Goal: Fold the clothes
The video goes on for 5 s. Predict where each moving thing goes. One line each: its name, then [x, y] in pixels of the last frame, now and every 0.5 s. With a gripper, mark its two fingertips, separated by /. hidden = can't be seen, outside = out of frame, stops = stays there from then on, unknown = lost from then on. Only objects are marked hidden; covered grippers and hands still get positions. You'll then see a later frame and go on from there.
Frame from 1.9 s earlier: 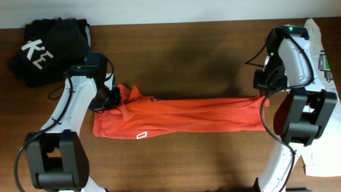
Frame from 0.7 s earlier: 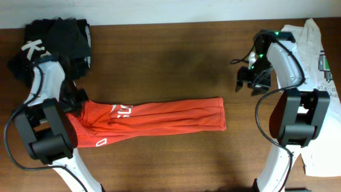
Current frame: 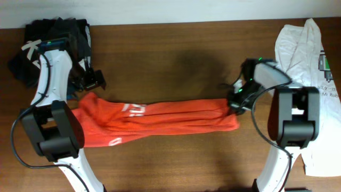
red T-shirt with white print: [148, 119] [152, 119] [156, 118] [156, 118] [156, 118] [153, 119] [149, 119] [147, 117] [146, 115] [143, 112] [139, 110]
robot's left gripper: [81, 99]/[105, 89] [95, 92]/[119, 85] [95, 92]/[119, 85] [95, 92]/[119, 85] [95, 92]/[119, 85] [95, 93]/[119, 85] [88, 112]/[108, 99] [115, 119]/[115, 119] [108, 101]/[121, 99] [92, 117]/[112, 109] [101, 103]/[102, 102]
robot's right gripper: [229, 116]/[230, 116] [211, 106]/[211, 106] [187, 116]/[205, 115] [191, 126]/[191, 126] [177, 104]/[181, 104] [189, 117]/[189, 117] [241, 79]/[264, 89] [244, 79]/[267, 89] [237, 85]/[259, 94] [235, 86]/[257, 94] [229, 87]/[251, 94]

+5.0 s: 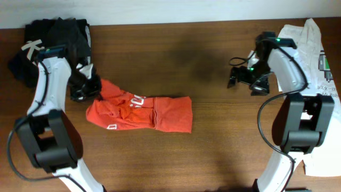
red T-shirt with white print: [139, 110] [165, 113] [164, 114] [164, 114] [164, 114] [166, 115] [177, 121] [171, 121] [166, 121] [164, 120] [166, 118]
robot's left gripper: [101, 103]/[102, 102] [164, 109]/[186, 111] [70, 91]/[99, 79] [75, 102]/[103, 91] [76, 101]/[103, 90] [76, 101]/[103, 91] [78, 100]/[104, 89] [169, 110]/[169, 110] [126, 97]/[132, 96] [100, 109]/[111, 105] [100, 109]/[111, 105]
robot's right gripper: [229, 87]/[251, 94] [206, 90]/[228, 93] [173, 99]/[191, 96] [182, 98]/[187, 97] [171, 108]/[188, 102] [185, 120]/[185, 120] [206, 106]/[231, 104] [192, 114]/[192, 114] [200, 101]/[201, 101] [162, 105]/[167, 102] [182, 98]/[182, 98]

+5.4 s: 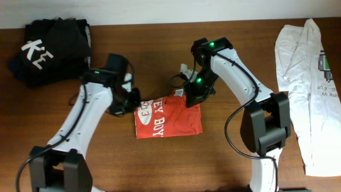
red T-shirt with white print: [168, 117] [170, 119] [173, 118] [184, 113] [178, 109] [122, 56] [75, 32] [54, 43] [49, 47] stops
robot's left gripper: [130, 107]/[130, 107] [139, 128]/[139, 128] [148, 107]/[149, 106] [116, 99]/[140, 92] [165, 111]/[166, 111] [94, 45]/[95, 45] [42, 22]/[43, 21] [13, 57]/[26, 48] [46, 44]/[47, 44] [63, 37]/[94, 28] [120, 82]/[152, 89]
robot's right gripper: [188, 106]/[188, 106] [203, 123]/[203, 123] [169, 102]/[170, 102] [208, 66]/[232, 69] [248, 61]/[271, 69] stops

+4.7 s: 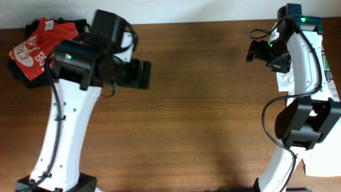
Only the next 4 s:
robot's left gripper: [115, 73]/[147, 76] [138, 66]/[163, 79] [109, 105]/[137, 119] [91, 119]/[121, 124] [85, 121]/[115, 122] stops
robot's right gripper: [248, 60]/[271, 69] [248, 61]/[271, 69] [248, 61]/[272, 69] [248, 61]/[272, 69] [248, 61]/[272, 69] [247, 57]/[271, 66] [250, 93]/[278, 97] [243, 115]/[270, 116] [243, 116]/[270, 116]

